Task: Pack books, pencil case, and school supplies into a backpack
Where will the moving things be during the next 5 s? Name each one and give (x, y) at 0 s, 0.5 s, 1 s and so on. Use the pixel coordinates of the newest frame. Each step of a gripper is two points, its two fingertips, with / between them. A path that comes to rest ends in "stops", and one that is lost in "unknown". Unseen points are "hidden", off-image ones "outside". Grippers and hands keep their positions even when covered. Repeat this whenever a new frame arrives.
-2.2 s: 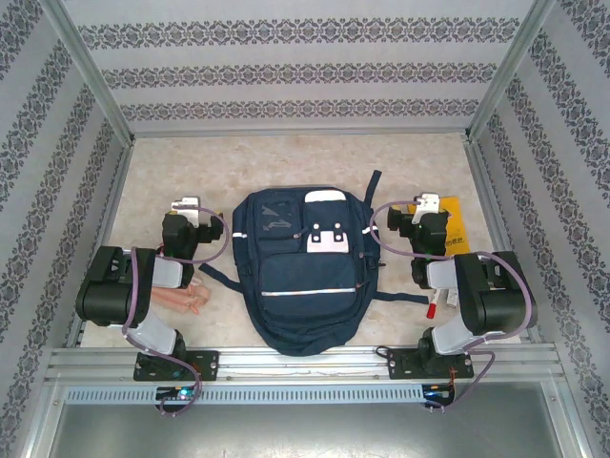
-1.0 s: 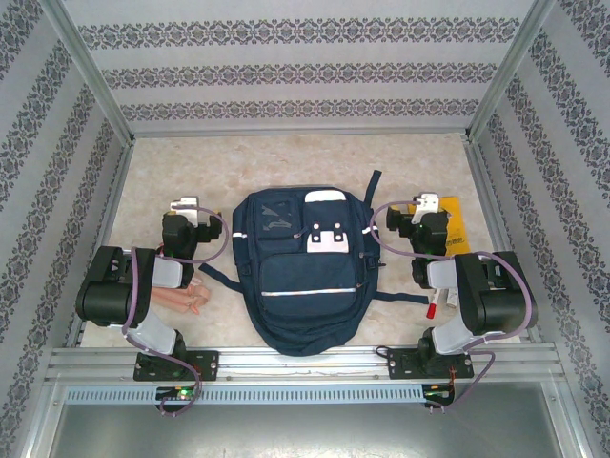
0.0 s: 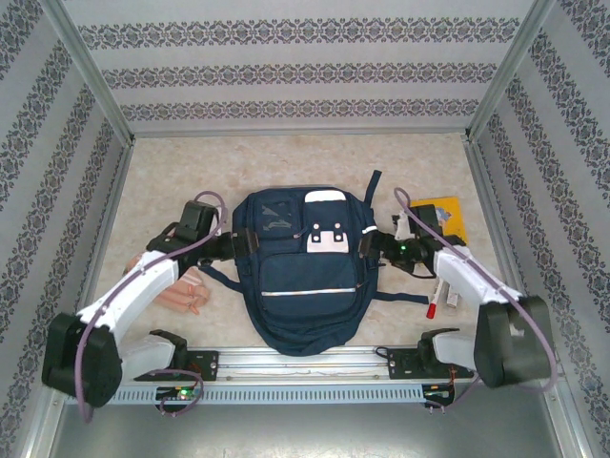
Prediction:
navy blue backpack: (306, 267) (310, 266) (299, 237) (294, 226) (293, 223) (288, 210) (286, 204) (285, 205) (284, 202) (282, 203) (283, 209)
left gripper: (254, 251)/(250, 232) (266, 253)/(263, 241) (255, 221)/(251, 209) (271, 226)/(271, 210) (304, 281)/(314, 267) (306, 266)/(319, 253) (306, 269)/(318, 259) (305, 278)/(316, 270) (303, 261)/(310, 255) (293, 243)/(298, 239) (288, 241)/(293, 236)
right gripper: (362, 255)/(367, 235) (361, 242)/(362, 232) (350, 217)/(352, 205) (352, 225)/(356, 207) (374, 240)/(380, 224) (365, 246)/(369, 230) (352, 248)/(352, 231) (340, 244)/(338, 230) (334, 234)/(334, 227) (332, 221)/(332, 215) (336, 216)/(336, 211)

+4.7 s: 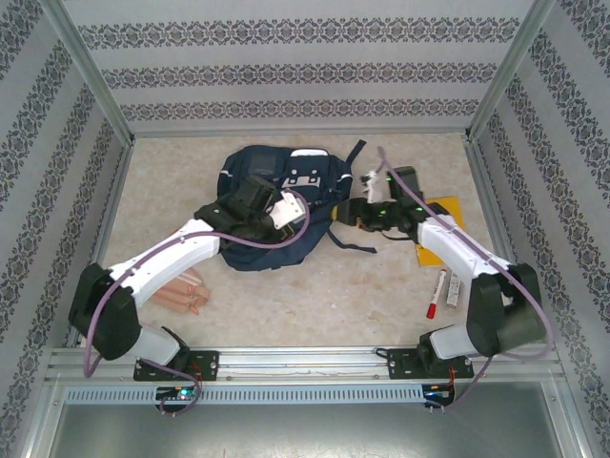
navy blue backpack: (281, 204) (284, 212) (284, 217) stops
right gripper: (333, 216)/(333, 210) (338, 217)/(338, 211) (338, 215)/(338, 210) (339, 219)/(339, 214) (339, 220)/(339, 216) (340, 221)/(340, 216) (337, 225)/(337, 220) (344, 225)/(344, 217) (342, 221)/(342, 216) stops

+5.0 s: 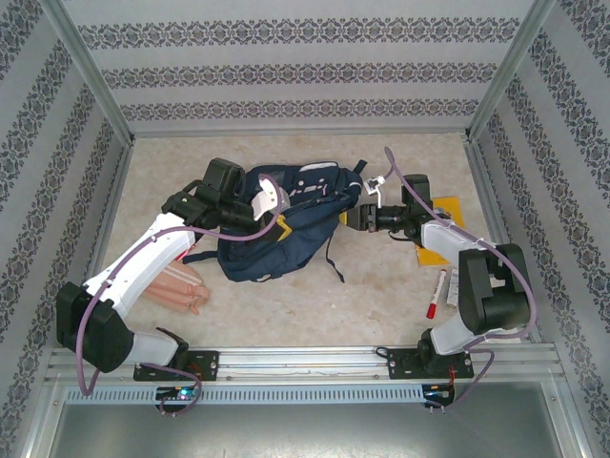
navy blue backpack: (284, 219) (283, 219) (282, 219) (286, 216) (295, 211) (302, 207) (302, 207) (301, 207) (299, 207) (297, 206) (307, 209)
left gripper: (286, 236)/(292, 230) (285, 236)/(291, 230) (284, 236)/(290, 231) (290, 240)/(296, 233) (301, 244)/(307, 237) (309, 251)/(315, 242) (308, 266)/(311, 254) (307, 277)/(309, 264) (306, 273)/(309, 263) (305, 270)/(310, 261) (289, 277)/(292, 269)
right gripper: (339, 220)/(339, 216) (337, 225)/(337, 220) (334, 230)/(334, 225) (328, 240)/(328, 235) (320, 253)/(321, 247) (316, 265)/(315, 258) (331, 271)/(320, 259) (340, 275)/(322, 258) (332, 264)/(318, 250) (323, 254)/(315, 242) (345, 248)/(337, 239)

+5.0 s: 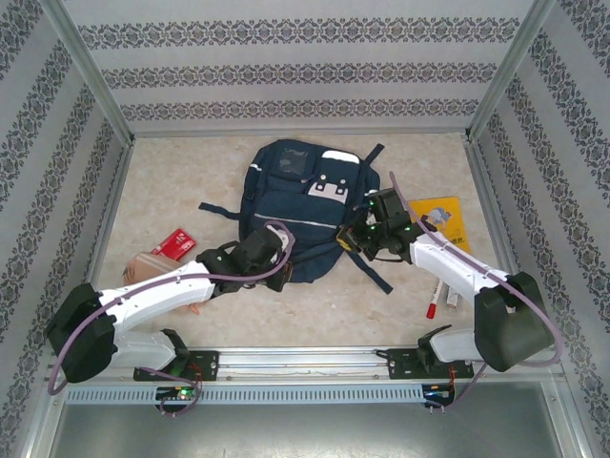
left gripper: (289, 277)/(292, 269) (297, 283)/(301, 274) (304, 287)/(308, 277) (310, 284)/(306, 274) (313, 286)/(313, 278) (308, 286)/(311, 278) (292, 281)/(295, 276) (291, 285)/(293, 280) (284, 285)/(287, 278) (282, 277)/(283, 269) (282, 270)/(280, 262)
right gripper: (345, 248)/(337, 239) (340, 269)/(326, 251) (335, 283)/(318, 261) (328, 275)/(320, 265) (327, 274)/(319, 265) (329, 271)/(322, 262) (337, 263)/(331, 255) (347, 264)/(337, 254) (357, 265)/(336, 248) (343, 269)/(330, 256) (333, 271)/(325, 263)

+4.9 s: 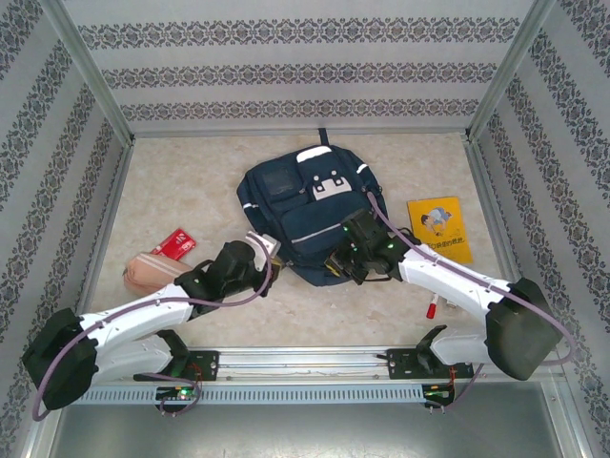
left gripper: (281, 270)/(280, 262) (287, 270)/(281, 260) (289, 267)/(283, 258) (286, 259)/(285, 254) (271, 240)/(269, 235) (255, 222)/(251, 215) (267, 223)/(266, 212) (305, 240)/(315, 225) (318, 250)/(331, 239) (313, 256)/(329, 249) (311, 265)/(323, 259)
right gripper: (333, 272)/(325, 263) (334, 269)/(327, 261) (334, 267)/(327, 260) (335, 266)/(328, 260) (341, 264)/(335, 258) (336, 262)/(328, 256) (342, 248)/(337, 236) (375, 230)/(380, 211) (384, 241)/(390, 223) (380, 245)/(387, 227) (377, 245)/(384, 227)

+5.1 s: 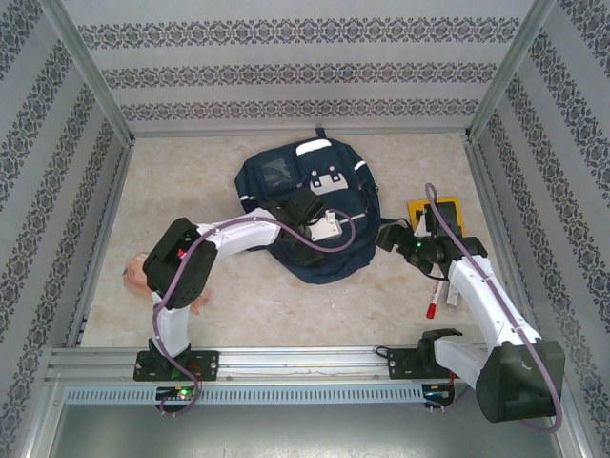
navy blue backpack: (309, 208) (307, 207) (305, 205) (295, 201) (285, 174) stops
yellow picture book: (439, 230) (439, 230) (439, 230) (439, 230) (435, 231) (424, 236) (413, 240) (405, 243) (401, 242) (390, 240) (380, 239)
white marker with red cap: (437, 294) (437, 294) (437, 294) (437, 294) (437, 294) (396, 295) (355, 297) (325, 297) (315, 295) stops
left gripper: (311, 267)/(321, 261) (295, 216)/(300, 208) (292, 205)/(296, 198) (279, 200)/(284, 194) (276, 194)/(285, 185) (300, 226)/(301, 220) (324, 259)/(317, 254) (332, 280)/(320, 276) (335, 277)/(306, 270) (362, 248)/(333, 240) (369, 242)/(341, 235)
right gripper: (376, 245)/(383, 227) (369, 255)/(374, 238) (343, 276)/(340, 259) (397, 252)/(405, 236) (395, 248)/(408, 254) (403, 243)/(415, 249) (411, 239)/(422, 244) (414, 236)/(424, 242) (408, 238)/(418, 243) (398, 239)/(407, 244) (391, 243)/(401, 249)

